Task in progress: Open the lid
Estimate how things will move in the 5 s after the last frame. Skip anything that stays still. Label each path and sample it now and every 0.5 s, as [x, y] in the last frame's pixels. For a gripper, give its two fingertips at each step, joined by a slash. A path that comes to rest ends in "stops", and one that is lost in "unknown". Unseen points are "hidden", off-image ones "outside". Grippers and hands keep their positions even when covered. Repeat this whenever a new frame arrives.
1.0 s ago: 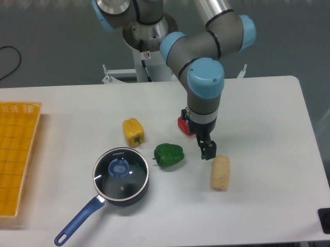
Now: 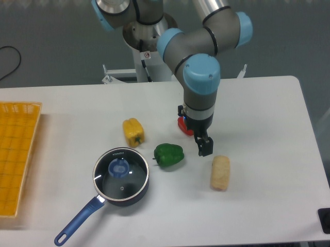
gripper: [202, 153]/[190, 130] [184, 151]/[170, 129] [147, 160]/[132, 138] [131, 175]/[118, 152] [129, 180]/[116, 156] [126, 182]/[114, 159] [126, 183]/[114, 159] [126, 182]/[114, 159] [126, 181]/[116, 161] stops

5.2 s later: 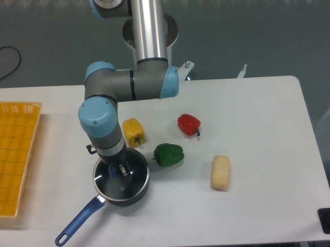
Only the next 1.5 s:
glass lid with blue knob: [121, 174] [121, 173] [121, 171] [124, 166]

